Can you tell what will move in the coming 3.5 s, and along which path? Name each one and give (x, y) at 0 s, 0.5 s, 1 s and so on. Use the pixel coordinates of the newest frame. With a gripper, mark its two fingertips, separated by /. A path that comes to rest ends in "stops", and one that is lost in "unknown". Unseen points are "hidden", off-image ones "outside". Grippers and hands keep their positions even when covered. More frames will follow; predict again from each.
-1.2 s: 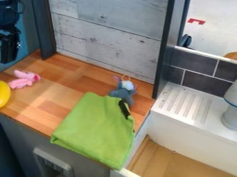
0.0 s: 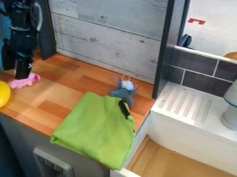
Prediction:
pink plush toy: (24, 79) (26, 80) (33, 72) (48, 51) (72, 59) (87, 72) (88, 77) (88, 80)
black robot gripper: (8, 69)/(21, 78) (15, 77)/(25, 84) (26, 74)/(34, 78) (41, 55)/(51, 57) (65, 63)/(74, 65) (80, 76)/(90, 78) (81, 79)/(95, 81) (79, 79)/(98, 82)

